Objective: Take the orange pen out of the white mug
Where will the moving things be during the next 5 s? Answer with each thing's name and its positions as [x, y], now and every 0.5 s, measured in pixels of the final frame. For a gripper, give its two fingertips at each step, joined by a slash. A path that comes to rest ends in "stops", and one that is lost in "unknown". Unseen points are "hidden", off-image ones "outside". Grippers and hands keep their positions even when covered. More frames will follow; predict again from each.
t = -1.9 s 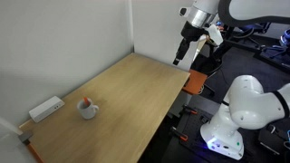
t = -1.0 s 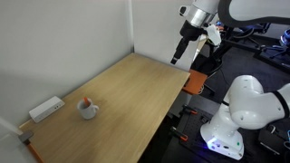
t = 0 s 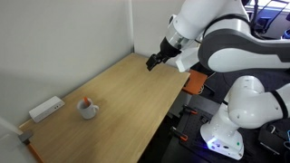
gripper: [162, 61]/[149, 68] [156, 66]/[140, 72] [153, 67]/[136, 71] [152, 67]/[135, 71] [147, 73]/[129, 75] [134, 79]/[115, 81] [122, 82]/[102, 84] [115, 85]/[95, 87] [110, 89]/[91, 91] [107, 96]/[88, 98] [101, 98]/[83, 102]

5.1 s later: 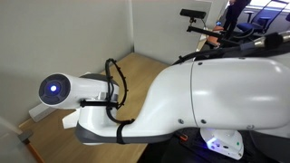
gripper: [100, 98]/[81, 101] [98, 97]/[79, 101] [98, 99]/[79, 102] [94, 98]/[76, 103] [92, 96]/[75, 102] [91, 94]/[74, 100] [90, 95]/[74, 101] [89, 98]/[73, 103] [90, 97]/[74, 101] stops

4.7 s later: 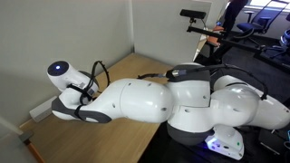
gripper: [87, 97]/[71, 101] [89, 97]/[73, 101] [91, 95]/[76, 98] [89, 95]/[81, 97] [89, 96]/[81, 98] [87, 97]/[84, 98] [85, 97]/[83, 97] [82, 93]/[80, 94] [87, 85]/[85, 85] [99, 77]/[97, 77] [113, 71]/[111, 70]

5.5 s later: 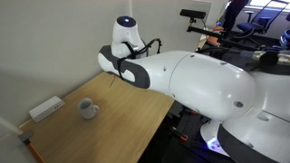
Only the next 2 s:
orange pen: [113, 80] [114, 83] [115, 86] [116, 95] [117, 104]
gripper: [119, 70]/[117, 69] [120, 70]/[118, 69] [122, 78]/[120, 77] [125, 86]/[122, 84] [128, 91]/[117, 87]

